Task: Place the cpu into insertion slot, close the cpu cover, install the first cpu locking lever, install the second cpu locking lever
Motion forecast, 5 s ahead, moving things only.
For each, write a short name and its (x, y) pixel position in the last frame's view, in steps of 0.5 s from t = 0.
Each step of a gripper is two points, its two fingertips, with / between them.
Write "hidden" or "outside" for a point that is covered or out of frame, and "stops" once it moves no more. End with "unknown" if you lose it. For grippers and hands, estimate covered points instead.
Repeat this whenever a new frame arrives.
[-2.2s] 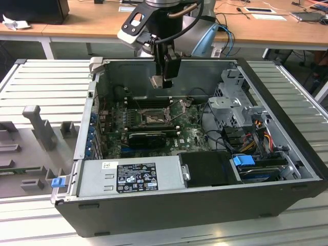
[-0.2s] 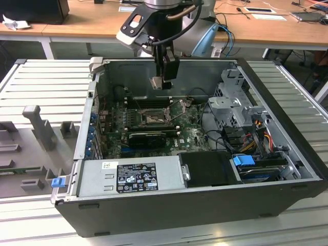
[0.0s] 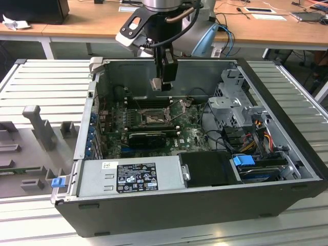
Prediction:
silver CPU chip: (160, 84) (160, 86) (160, 86) (160, 86) (160, 86) (159, 88) (159, 89) (158, 91) stops
gripper: (166, 91)/(162, 80) (165, 92)/(162, 81) (165, 93)/(162, 82) (165, 93)/(162, 82) (165, 93)/(161, 82) (164, 95)/(161, 84) (164, 97)/(160, 86) stops

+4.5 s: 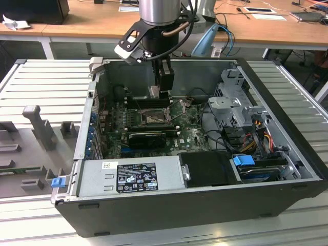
silver CPU chip: (158, 92) (158, 93) (158, 93) (158, 93) (158, 93) (157, 94) (156, 97) (156, 99) (156, 100) stops
gripper: (163, 99)/(160, 88) (163, 99)/(160, 88) (163, 99)/(160, 88) (163, 100)/(160, 89) (163, 100)/(160, 89) (163, 101)/(160, 89) (162, 103)/(159, 92) (161, 105)/(159, 94) (161, 107)/(158, 96) stops

